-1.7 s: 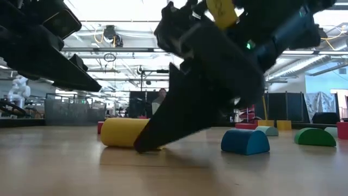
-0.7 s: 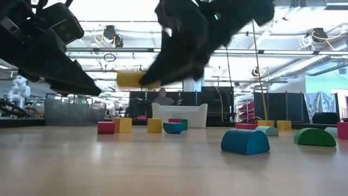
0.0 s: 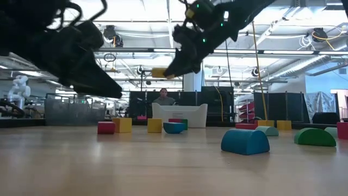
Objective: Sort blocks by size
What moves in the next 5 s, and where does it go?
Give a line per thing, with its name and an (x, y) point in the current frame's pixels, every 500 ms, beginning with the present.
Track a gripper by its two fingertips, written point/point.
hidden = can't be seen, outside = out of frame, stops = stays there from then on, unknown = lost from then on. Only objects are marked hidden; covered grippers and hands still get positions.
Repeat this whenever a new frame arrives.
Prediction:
yellow cylinder block: (163, 73) (166, 85) (169, 97) (172, 108) hidden hidden hidden hidden hidden hidden hidden
robot's left gripper: (122, 96)/(122, 91) (135, 105)/(137, 102) (133, 109)/(134, 106) (133, 108)/(135, 106) (134, 107)/(136, 107) (135, 108)/(136, 108) (134, 109)/(134, 108) (129, 113)/(128, 112) (131, 110)/(132, 110) (134, 107)/(135, 107) (134, 107)/(135, 106)
robot's right gripper: (165, 76)/(167, 78) (176, 98)/(179, 99) (181, 112)/(184, 113) (180, 114)/(184, 115) (180, 93)/(183, 95) (209, 87)/(214, 87) (234, 93)/(240, 93) (253, 104)/(261, 102) (254, 121)/(264, 121) (254, 118)/(264, 118) (256, 121)/(266, 120)

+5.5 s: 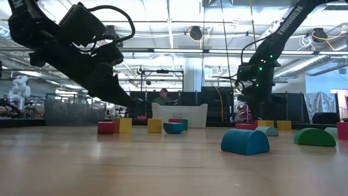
blue cube block: hidden hidden (234, 109) (200, 82) (179, 64) (165, 49) (151, 35) (151, 31) (142, 29) (129, 28) (115, 27)
robot's left gripper: (134, 107)/(135, 106) (134, 106)/(136, 106) (140, 92)/(142, 92) (148, 70)/(151, 68) (150, 53)/(154, 56) (154, 34)/(157, 38) (155, 35)/(157, 40) (155, 34)/(156, 36) (154, 34)/(156, 37) (150, 31)/(152, 32) (129, 41)/(130, 40)
robot's right gripper: (255, 122)/(264, 122) (255, 125)/(260, 125) (237, 113)/(241, 114) (196, 80)/(199, 84) (170, 40)/(172, 47) (157, 31)/(159, 39) (151, 29)/(152, 38) (151, 28)/(152, 36) (151, 26)/(153, 39) (157, 26)/(159, 39) (181, 53)/(184, 61)

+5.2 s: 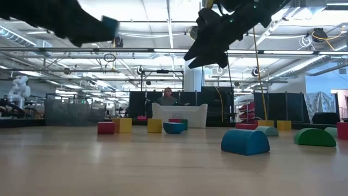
blue cube block: (109, 27) (32, 33) hidden hidden hidden hidden hidden hidden hidden hidden hidden
robot's left gripper: (114, 35)/(111, 30) (28, 46)/(13, 30) outside outside outside outside outside outside outside outside (12, 64)/outside
robot's right gripper: (184, 60)/(188, 66) (184, 59)/(188, 66) (175, 75)/(180, 81) (187, 89)/(189, 90) (221, 111)/(222, 108) (247, 110)/(250, 105) (257, 111)/(261, 106) (277, 113)/(282, 109) (281, 124)/(287, 121) (282, 126)/(287, 124) (275, 123)/(279, 123)

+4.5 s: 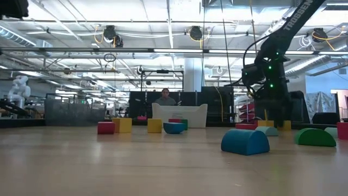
yellow cube block: (284, 125) (278, 125) (246, 104) (211, 78) (176, 53) (156, 42) (152, 42) (152, 40) (152, 37) (139, 24) (112, 23)
robot's left gripper: outside (12, 64)/outside (71, 51)/(64, 41) (96, 37)/(92, 32) (128, 36)/(128, 38) (145, 37)/(144, 43) (153, 35)/(152, 40) (154, 32)/(154, 38) (155, 33)/(155, 37) (144, 25)/(145, 30) outside/(122, 2)
robot's right gripper: (282, 126)/(287, 124) (275, 123)/(279, 123) (242, 103)/(245, 105) (196, 67)/(199, 73) (167, 41)/(168, 50) (154, 37)/(154, 48) (152, 37)/(152, 48) (151, 34)/(152, 44) (151, 32)/(152, 43) (155, 14)/(153, 31) (172, 9)/(170, 25)

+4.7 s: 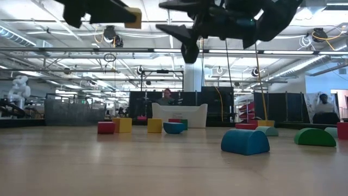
yellow cube block: (133, 18) (98, 26) (64, 35) (1, 48) hidden hidden hidden hidden hidden hidden hidden
robot's left gripper: (135, 14)/(137, 18) (107, 1)/(106, 1) (70, 39)/(62, 32) outside outside outside outside outside outside outside outside
robot's right gripper: (159, 6)/(157, 23) (182, 28)/(181, 41) (202, 69)/(205, 75) (218, 85)/(221, 90) (233, 95)/(234, 98) (243, 101)/(244, 102) (242, 102)/(243, 101) (245, 103)/(247, 102) (254, 105)/(257, 101) (268, 108)/(272, 104) (262, 112)/(268, 108)

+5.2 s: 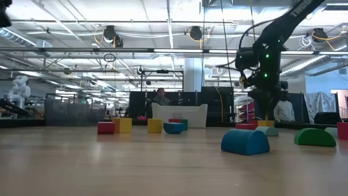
dark blue cube block: hidden hidden hidden (247, 117) (223, 102) (193, 83) (180, 55) (174, 36) (169, 27) (164, 20) (162, 17)
red cube block: (256, 125) (256, 125) (256, 125) (242, 125) (233, 125) (226, 125) stops
robot's left gripper: outside (38, 42)/(23, 24) (69, 31)/(59, 14) (81, 30)/(74, 19) (86, 35)/(81, 29) (94, 41)/(91, 38) (117, 30)/(117, 31) (143, 30)/(142, 38) (158, 24)/(154, 34) (163, 17)/(162, 25) (165, 10)/(165, 17)
robot's right gripper: (264, 117)/(271, 112) (268, 125)/(273, 121) (270, 131)/(272, 129) (251, 124)/(253, 123) (216, 111)/(218, 112) (188, 85)/(190, 89) (173, 52)/(173, 58) (169, 30)/(168, 39) (161, 28)/(160, 38) (157, 17)/(155, 28) (156, 9)/(155, 20)

